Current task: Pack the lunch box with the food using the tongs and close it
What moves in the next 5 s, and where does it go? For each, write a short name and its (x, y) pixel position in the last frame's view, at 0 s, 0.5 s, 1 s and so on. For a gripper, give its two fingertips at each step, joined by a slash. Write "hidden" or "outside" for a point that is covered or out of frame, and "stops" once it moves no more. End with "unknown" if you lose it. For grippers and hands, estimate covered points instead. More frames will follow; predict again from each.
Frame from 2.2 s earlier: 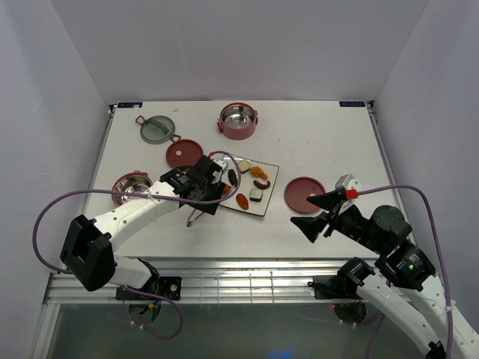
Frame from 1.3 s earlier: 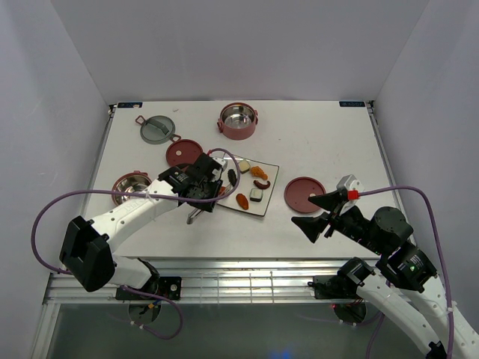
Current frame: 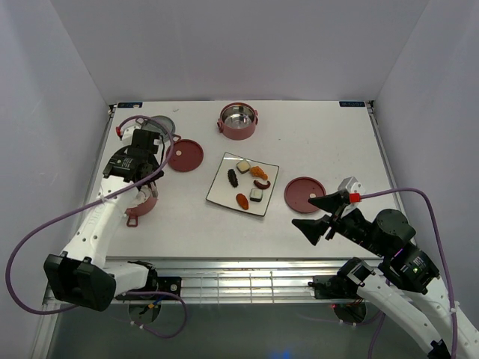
metal tongs: (150, 169) (144, 182) (141, 193) (140, 195) (141, 187) (175, 180) (211, 181) (230, 187) (231, 189) stops
robot's left gripper: (144, 177)/(153, 174) (138, 191)/(147, 186) (138, 201)/(146, 196) (138, 204)/(148, 198) (136, 194)/(148, 187) (167, 180)/(179, 177) (210, 188)/(223, 187) (222, 191)/(236, 190) (223, 192)/(235, 191) (224, 195)/(236, 194) (225, 197)/(235, 197)

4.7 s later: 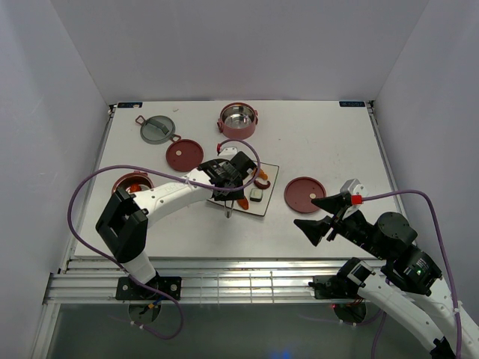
metal tongs: (231, 193) (229, 191) (224, 185) (161, 178) (146, 189) (148, 195) (150, 184) (184, 169) (226, 185) (237, 199) (241, 204)
robot's left gripper: (224, 196)/(236, 195) (225, 198)/(234, 197) (221, 189)/(229, 189) (152, 170)/(159, 167) (142, 199)/(149, 196) (146, 202)/(153, 199) (143, 190)/(156, 185) (178, 166)/(190, 165) (222, 189)/(234, 192) (231, 207)/(246, 211) (232, 207)/(247, 212)

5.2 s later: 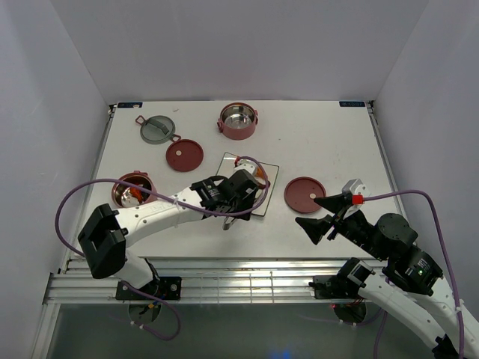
metal tongs: (243, 207) (243, 208) (243, 208) (235, 194) (175, 181) (140, 188) (135, 192) (140, 193) (173, 197) (206, 201) (231, 209)
robot's left gripper: (233, 208)/(248, 213) (237, 209)/(249, 213) (238, 209)/(248, 212) (231, 198)/(240, 200) (166, 180)/(176, 178) (129, 197)/(139, 192) (133, 203)/(143, 199) (128, 203)/(142, 196) (150, 178)/(161, 173) (198, 193)/(210, 192) (224, 213)/(238, 213)

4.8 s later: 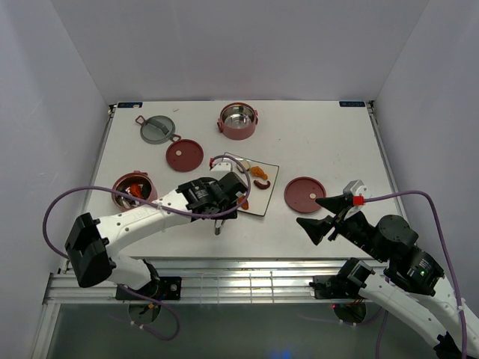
metal tongs: (226, 207) (240, 213) (247, 219) (244, 219) (240, 221) (239, 219) (239, 216) (237, 208) (235, 200) (236, 197) (202, 192)
robot's left gripper: (217, 211)/(231, 211) (235, 214)/(249, 214) (236, 221)/(250, 221) (235, 222)/(247, 222) (231, 222)/(245, 222) (232, 221)/(243, 221) (232, 218)/(242, 218) (232, 212)/(241, 212) (229, 206)/(236, 205) (231, 203)/(237, 203) (202, 180)/(208, 178)

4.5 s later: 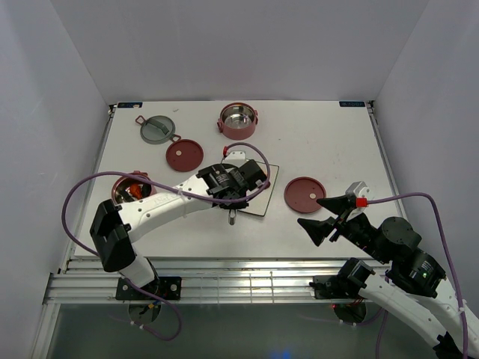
metal tongs: (236, 197) (200, 192) (163, 187) (147, 190) (147, 192) (146, 194) (149, 189) (166, 172) (198, 153) (220, 131) (226, 130)
robot's left gripper: (231, 202)/(237, 202) (197, 178)/(203, 177) (154, 188)/(160, 186) (142, 200)/(148, 198) (144, 199)/(152, 196) (143, 203)/(149, 201) (141, 202)/(153, 199) (158, 180)/(169, 177) (192, 157)/(203, 154) (215, 135)/(225, 134) (221, 135)/(230, 136)

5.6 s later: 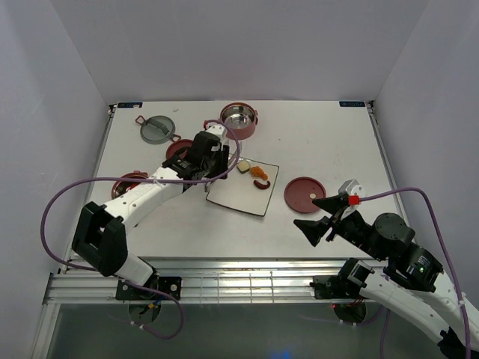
metal tongs: (222, 166) (226, 173) (226, 176) (226, 179) (227, 182) (227, 183) (227, 183) (227, 183) (226, 180) (232, 134) (240, 115)
sushi piece with yellow centre: (243, 166) (243, 166) (243, 166) (243, 166) (243, 166) (243, 165) (242, 165) (243, 165) (241, 165) (243, 110) (249, 95)
robot's left gripper: (215, 168)/(227, 170) (218, 175)/(231, 178) (217, 178)/(230, 181) (217, 180)/(230, 183) (218, 182)/(231, 186) (218, 184)/(231, 188) (220, 184)/(232, 187) (220, 184)/(232, 188) (221, 183)/(229, 186) (222, 141)/(231, 142) (230, 125)/(238, 126)

